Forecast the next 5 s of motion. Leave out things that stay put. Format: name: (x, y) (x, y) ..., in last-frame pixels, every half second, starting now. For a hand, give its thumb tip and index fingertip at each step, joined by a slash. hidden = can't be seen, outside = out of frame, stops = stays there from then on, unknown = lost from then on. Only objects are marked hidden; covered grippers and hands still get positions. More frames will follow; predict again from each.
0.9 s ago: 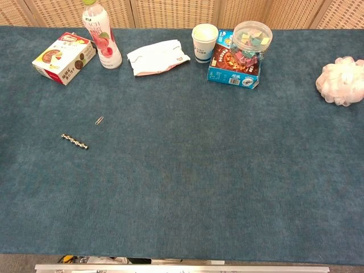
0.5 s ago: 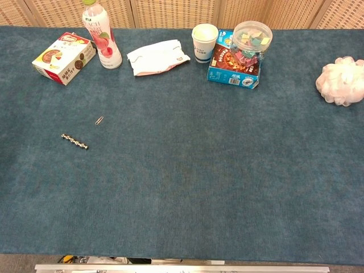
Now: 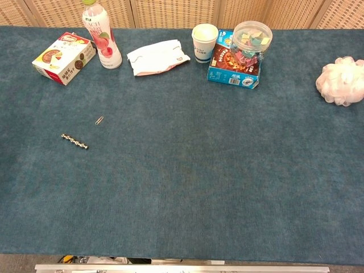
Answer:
left robot hand: outside outside (17, 134)/(34, 115) (30, 136)/(42, 122) (44, 136)/(52, 125) (56, 138)/(63, 128) (65, 143)/(72, 133) (73, 149)/(79, 140) (76, 151)/(81, 143) (79, 150)/(82, 143) (81, 150)/(82, 145)

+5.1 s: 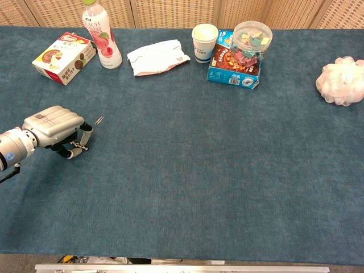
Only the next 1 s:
silver beaded metal rod: (76, 144) (78, 139) (93, 128)
left robot hand: (81, 150)/(82, 145) (84, 144)/(86, 140) (96, 132)/(98, 129)

